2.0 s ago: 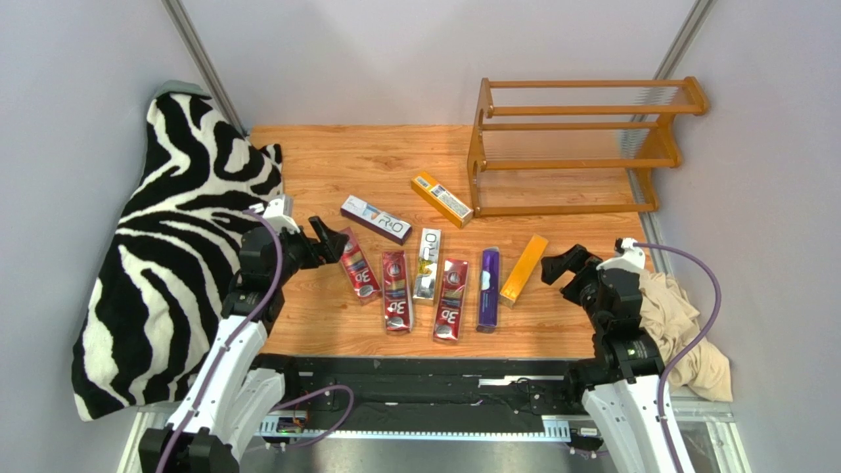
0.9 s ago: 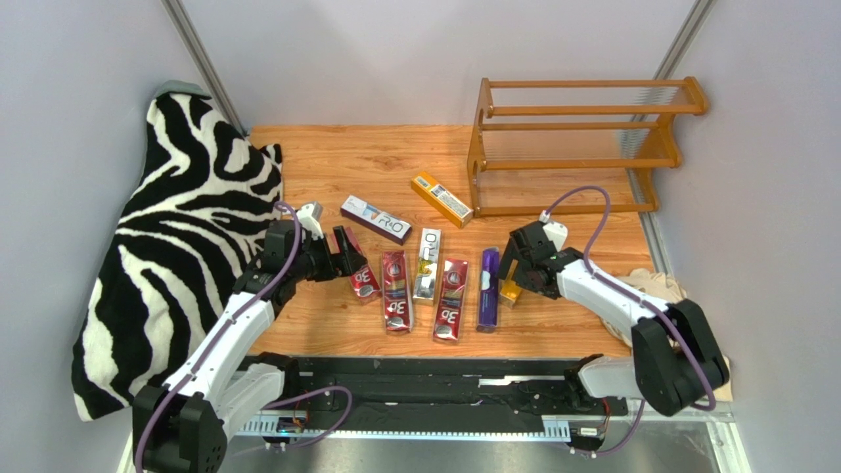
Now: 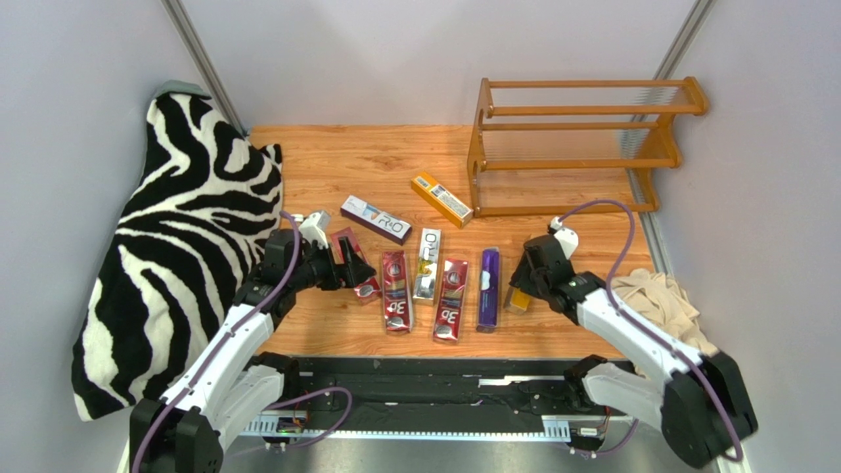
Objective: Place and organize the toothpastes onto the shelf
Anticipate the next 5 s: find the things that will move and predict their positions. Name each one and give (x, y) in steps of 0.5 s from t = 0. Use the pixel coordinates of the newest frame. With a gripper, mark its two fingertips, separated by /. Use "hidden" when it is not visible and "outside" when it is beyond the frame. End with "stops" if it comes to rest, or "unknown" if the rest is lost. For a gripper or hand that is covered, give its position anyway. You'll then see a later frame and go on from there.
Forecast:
orange and silver toothpaste box: (526, 277) (490, 280) (449, 312) (445, 309) (448, 286) (460, 254) (468, 244) (472, 243) (473, 243) (489, 239) (486, 233)
robot's left gripper: (349, 273)/(374, 271) (404, 286)/(416, 296) (440, 290)/(446, 304) (445, 295)/(446, 303) (446, 274)/(450, 280) (458, 229)/(458, 235) (466, 228)/(466, 233) (472, 230)/(471, 233) (473, 230)/(471, 236) (450, 245)/(459, 262) (350, 242)/(384, 244)
robot's right gripper: (515, 277)/(529, 283) (487, 287)/(496, 286) (443, 327)/(449, 321) (440, 329)/(445, 320) (467, 304)/(480, 288) (487, 298)/(500, 284) (492, 289)/(497, 280) (489, 287)/(494, 280) (490, 286)/(493, 280) (504, 280)/(507, 277) (502, 275)/(508, 274)

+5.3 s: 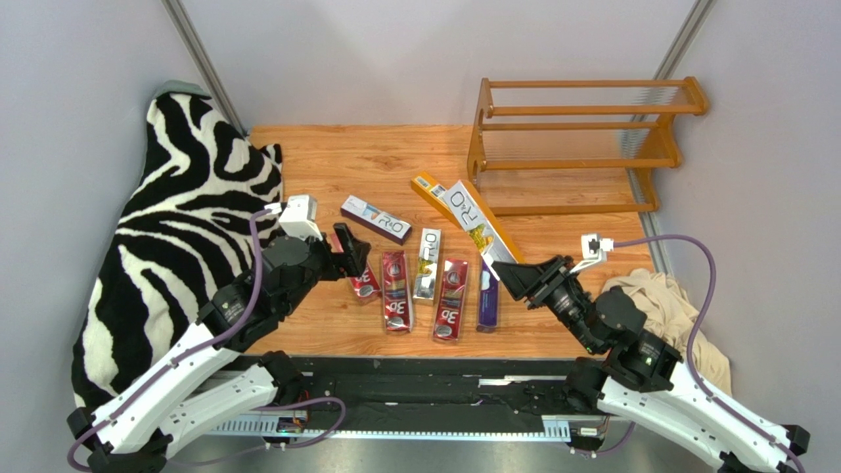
orange and silver toothpaste box: (482, 230) (432, 174) (437, 113) (523, 73) (602, 92) (618, 100) (614, 101) stops
robot's left gripper: (332, 244)/(369, 244) (346, 254)/(382, 257) (348, 260)/(383, 263) (353, 261)/(387, 264) (355, 265)/(390, 268) (357, 271)/(391, 275) (364, 274)/(397, 279) stops
robot's right gripper: (495, 265)/(502, 265) (438, 204)/(450, 204) (445, 132)/(453, 138) (527, 91)/(530, 102) (611, 100)/(610, 113) (620, 113)/(619, 126) (617, 111)/(615, 124) (614, 109)/(611, 129) (616, 101)/(611, 133) (615, 106)/(612, 139) (613, 110)/(610, 143)

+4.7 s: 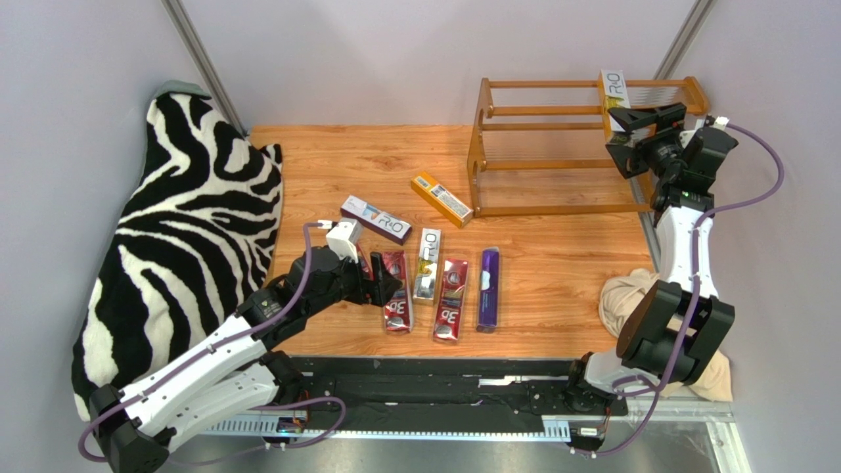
robot's right gripper: (614, 109)/(611, 142) (613, 107)/(610, 140) (619, 93)/(614, 126) (619, 90)/(613, 124) (622, 97)/(617, 131) (618, 116)/(614, 149) (616, 125)/(614, 139) (627, 117)/(622, 133) (638, 113)/(630, 133) (643, 111)/(632, 142) (640, 120)/(632, 153)

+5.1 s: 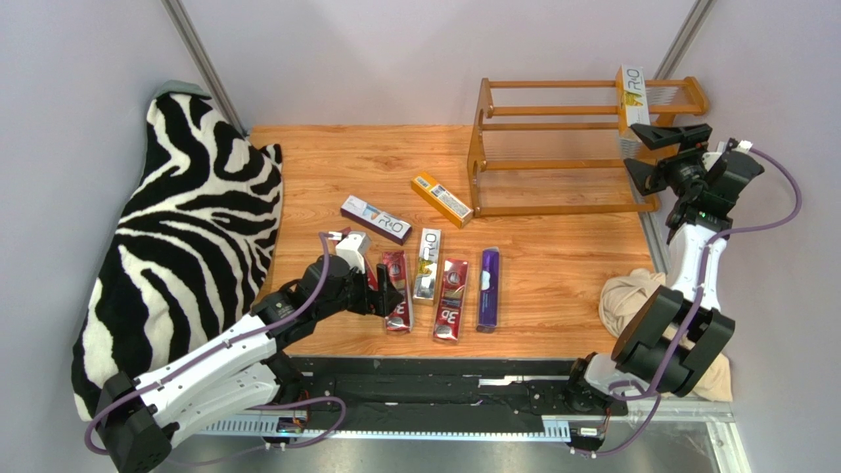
purple toothpaste box: (489, 290) (489, 290) (489, 290) (489, 290) (489, 290) (489, 290) (489, 284) (472, 276) (455, 292) (451, 297) (450, 298)
robot's left gripper: (372, 290)/(402, 296) (371, 290)/(401, 297) (372, 292)/(401, 299) (374, 293)/(403, 299) (375, 296)/(403, 302) (375, 296)/(404, 302) (378, 294)/(406, 300) (413, 280)/(429, 294) (430, 279)/(432, 303) (437, 278)/(437, 301) (443, 283)/(443, 304)
robot's right gripper: (637, 125)/(630, 158) (590, 187)/(601, 214) (535, 261)/(561, 280) (487, 298)/(522, 304) (476, 303)/(503, 306) (482, 305)/(493, 306) (484, 299)/(495, 301) (471, 299)/(479, 297) (459, 320)/(463, 314) (457, 324)/(460, 318) (456, 326)/(458, 320)

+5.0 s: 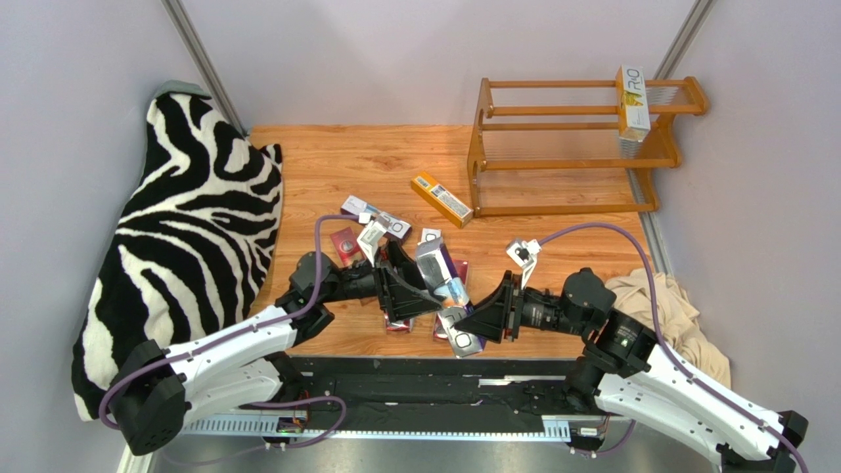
purple toothpaste box: (449, 298) (492, 286) (501, 300) stops
red 3D toothpaste box: (451, 301) (451, 301) (451, 301) (450, 301) (449, 299) (448, 296) (447, 293) (449, 281) stops
robot's left gripper: (443, 283)/(443, 304) (381, 279)/(408, 283) (397, 256)/(430, 261) (422, 248)/(451, 255) (425, 248)/(450, 253) (419, 246)/(448, 252) (418, 243)/(447, 249) (416, 236)/(445, 239) (419, 244)/(448, 249) (410, 231)/(439, 236) (412, 245)/(437, 250)
robot's right gripper: (456, 324)/(459, 319) (493, 306)/(504, 307) (491, 314)/(511, 317) (488, 307)/(518, 313) (493, 311)/(522, 317) (491, 313)/(520, 318) (489, 314)/(518, 319) stops

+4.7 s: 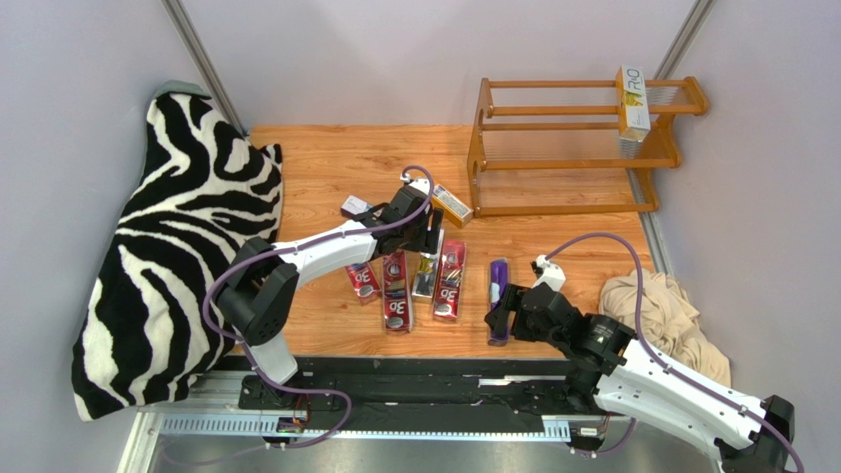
orange and silver toothpaste box: (427, 264) (427, 264) (427, 263) (425, 263) (419, 261) (416, 256) (411, 256) (404, 261) (407, 263) (421, 265) (441, 269)
robot's left gripper: (410, 238)/(436, 243) (415, 247)/(440, 253) (425, 248)/(448, 253) (420, 253)/(440, 257) (416, 259)/(432, 262) (420, 241)/(436, 243) (411, 248)/(427, 250) (404, 250)/(420, 252) (404, 250)/(422, 252) (395, 244)/(427, 247) (397, 234)/(416, 249)
robot's right gripper: (488, 319)/(514, 323) (489, 320)/(516, 325) (491, 321)/(517, 326) (491, 322)/(518, 327) (483, 323)/(510, 326) (432, 308)/(456, 307) (397, 280)/(421, 280) (398, 281)/(421, 283) (395, 285)/(408, 287) (412, 293)/(424, 294) (435, 295)/(446, 292)

